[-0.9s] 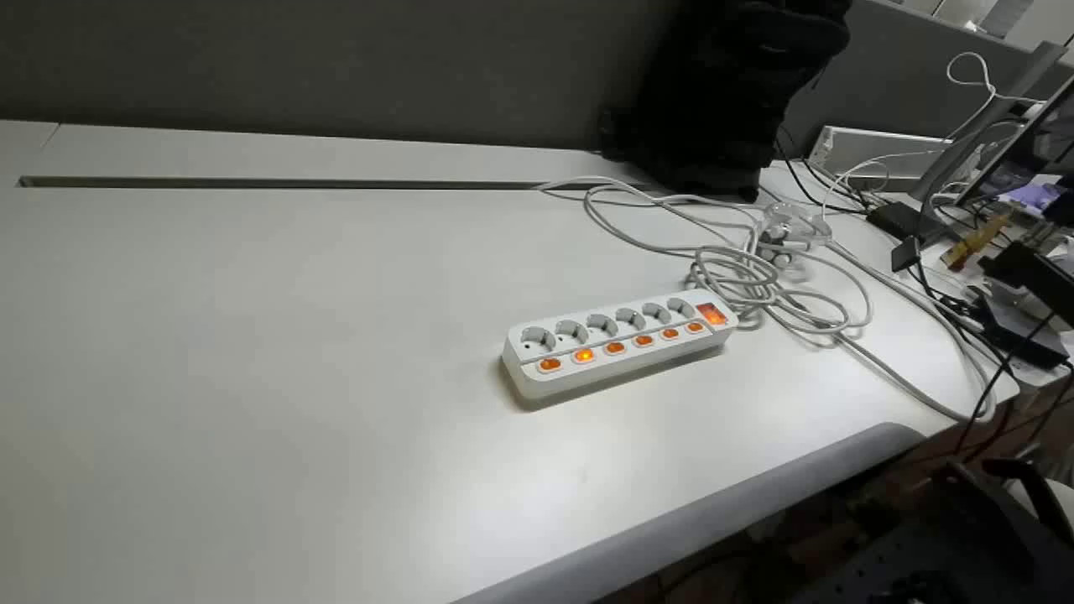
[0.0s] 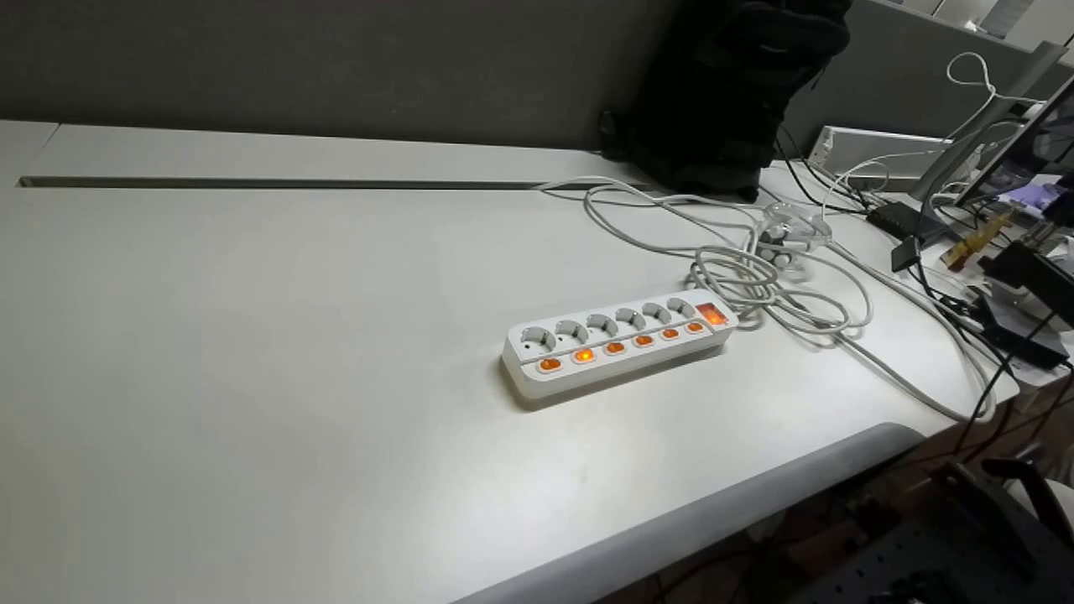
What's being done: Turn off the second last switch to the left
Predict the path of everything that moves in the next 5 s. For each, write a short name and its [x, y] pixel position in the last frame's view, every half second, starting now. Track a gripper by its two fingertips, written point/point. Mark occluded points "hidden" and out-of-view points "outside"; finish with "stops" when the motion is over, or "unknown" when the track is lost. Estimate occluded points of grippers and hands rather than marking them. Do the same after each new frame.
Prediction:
black two-finger gripper: outside outside [569, 121]/[759, 117] [576, 200]/[704, 197] [584, 228]/[693, 224] [607, 278]/[668, 271] [624, 325]/[638, 325] [618, 336]/[626, 338] [600, 347]/[608, 348] [587, 359]/[596, 361] [584, 360]/[592, 362]

